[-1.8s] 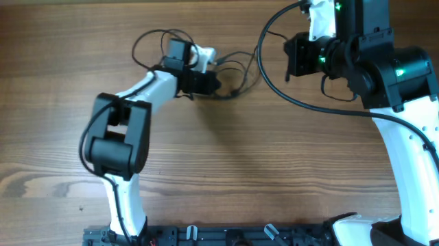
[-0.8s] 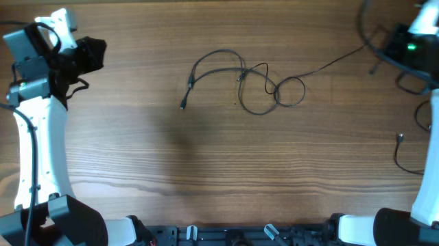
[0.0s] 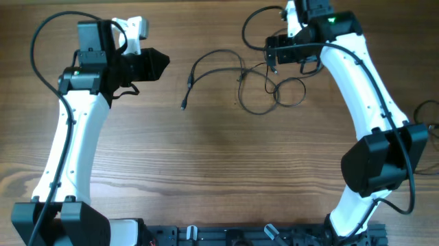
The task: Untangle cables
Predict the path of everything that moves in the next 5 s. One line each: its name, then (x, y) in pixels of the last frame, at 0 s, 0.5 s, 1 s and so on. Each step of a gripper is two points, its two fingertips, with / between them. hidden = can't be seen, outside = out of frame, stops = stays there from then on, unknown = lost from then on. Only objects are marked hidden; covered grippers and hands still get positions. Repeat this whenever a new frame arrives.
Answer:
thick black cable: (235, 81) (235, 81) (225, 68) (235, 68) (240, 69) (241, 70) (239, 69) (241, 70) (232, 72) (223, 75) (239, 87)
thin black cable: (281, 81) (278, 85) (264, 68) (257, 65) (255, 66) (255, 66) (254, 66) (255, 66) (245, 63) (235, 59) (311, 70)
robot's left gripper: (165, 60)/(170, 59) (166, 63)/(174, 63) (177, 77)/(192, 78) (207, 70)/(221, 78) (237, 66)/(247, 74) (240, 70)/(243, 72) (229, 64)/(229, 64) (234, 66)/(240, 70) (240, 72)/(241, 72) (201, 58)/(201, 58) (158, 51)/(158, 51)
robot's right gripper: (267, 57)/(300, 53) (250, 90)/(270, 87) (250, 48)/(250, 48) (251, 35)/(252, 35) (246, 43)/(246, 43) (246, 45)/(247, 45) (249, 46)/(249, 46) (250, 46)/(250, 46) (250, 46)/(250, 46) (273, 48)/(273, 48) (383, 58)/(384, 58)

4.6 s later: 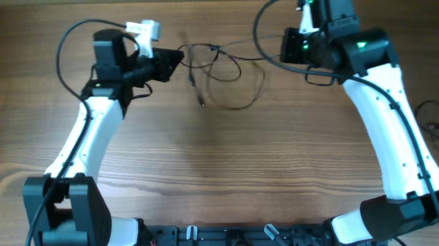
thick black cable: (221, 75) (244, 90) stops
thin black cable: (233, 58) (331, 73) (313, 71) (296, 68) (303, 101) (302, 110) (302, 120) stops
robot's left gripper: (182, 55)/(182, 55) (158, 50)/(158, 50) (159, 55)/(159, 55) (166, 60)/(166, 60) (178, 64)/(178, 64) (178, 64)/(178, 64) (178, 65)/(178, 65) (178, 67)/(178, 67) (176, 67)/(181, 67) (167, 70)/(191, 69) (168, 73)/(191, 71)
robot's right gripper: (289, 46)/(289, 46) (394, 62)/(394, 62) (311, 47)/(311, 47) (316, 59)/(318, 59) (269, 66)/(302, 71) (271, 80)/(300, 88) (274, 81)/(301, 90) (275, 87)/(300, 95) (275, 85)/(299, 94) (277, 86)/(295, 92) (279, 88)/(293, 94)

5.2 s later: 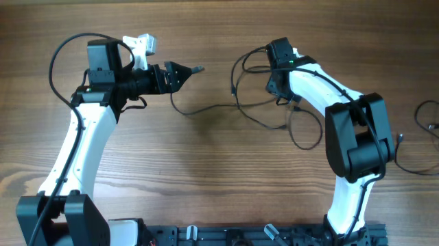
thick black cable: (241, 90) (246, 89) (249, 92) (247, 99) (244, 106) (270, 98) (315, 87) (360, 85) (402, 72) (423, 74) (424, 83)
thin black cable: (302, 120) (296, 108) (289, 100) (283, 103) (277, 105) (249, 101) (217, 95) (224, 94) (237, 93) (241, 94) (241, 94)
robot's left gripper: (168, 73)/(191, 72) (168, 74)/(191, 72) (232, 65)/(248, 85) (244, 82)/(246, 104) (261, 87)/(261, 102) (194, 70)/(194, 70) (166, 70)/(167, 71) (169, 85)/(170, 86) (203, 94)/(206, 96) (205, 96)/(208, 97) (227, 109)/(229, 111)
robot's right gripper: (285, 91)/(286, 91) (284, 64)/(285, 64) (289, 76)/(289, 76) (273, 83)/(273, 83) (268, 86)/(268, 86) (297, 73)/(298, 73) (412, 74)/(412, 74) (433, 66)/(433, 66) outside outside outside

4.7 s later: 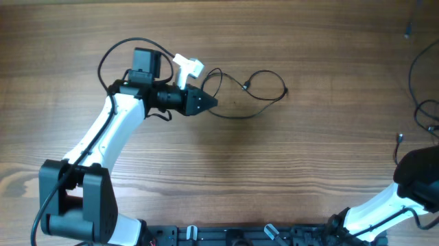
thick black cable: (425, 75) (424, 88) (423, 96) stops
thin black cable: (241, 94) (241, 94) (241, 94) (241, 94) (241, 94) (241, 94) (241, 94) (229, 92) (256, 93) (270, 106) (261, 118)
robot's left gripper: (215, 102)/(218, 103) (227, 108)/(229, 110) (227, 107)/(230, 109) (210, 85)/(232, 95) (136, 81)/(159, 67) (137, 87)/(158, 72) (140, 87)/(160, 71) stops
robot's right gripper: outside outside outside (424, 49)/outside (285, 55)/(318, 65) (252, 90)/(279, 105) (258, 100)/(266, 105) (253, 100)/(253, 100) (278, 38)/(278, 38) (297, 72)/(297, 72) (277, 102)/(285, 104)

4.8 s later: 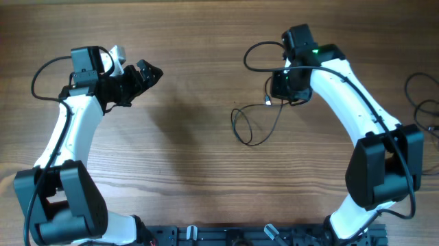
thin black cable: (261, 118) (263, 120) (264, 122) (264, 122) (264, 122) (259, 122) (298, 104) (352, 81) (390, 70) (398, 74) (398, 74)
robot's left gripper: (143, 88)/(162, 73) (143, 88)/(162, 73) (142, 87)/(162, 72) (142, 86)/(162, 72) (142, 86)/(162, 72) (142, 86)/(162, 72) (142, 87)/(162, 73) (146, 87)/(165, 73) (179, 84)/(199, 76) (185, 87)/(206, 80) (187, 86)/(208, 80)
robot's right gripper: (278, 95)/(281, 96) (275, 98)/(292, 104) (280, 97)/(299, 105) (280, 97)/(299, 105) (276, 99)/(296, 107) (281, 107)/(284, 108) (276, 75)/(277, 75) outside outside (416, 64)/(416, 65) (414, 96)/(414, 96)

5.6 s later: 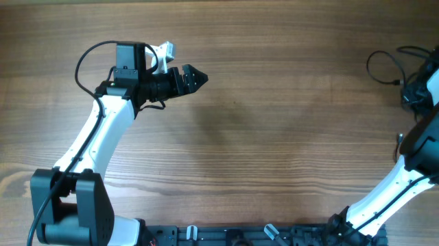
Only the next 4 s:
thick black cable: (423, 96) (421, 89) (417, 84) (414, 83) stops
black cable with silver plug: (423, 142) (420, 138) (416, 134) (415, 133) (415, 133) hidden (415, 133) stops
robot's left gripper: (187, 85)/(208, 79) (187, 85)/(208, 78) (192, 86)/(213, 81) (194, 87)/(216, 82) (157, 61)/(190, 57) (116, 79)/(151, 70) (146, 105)/(182, 108) (153, 118)/(187, 119) (143, 118)/(176, 117)
robot's right gripper: (419, 108)/(420, 109) (421, 105)/(435, 121) (418, 80)/(436, 104) (438, 80)/outside outside (345, 58)/(384, 70) (295, 104)/(332, 107) (293, 112)/(330, 112) (291, 111)/(329, 111)

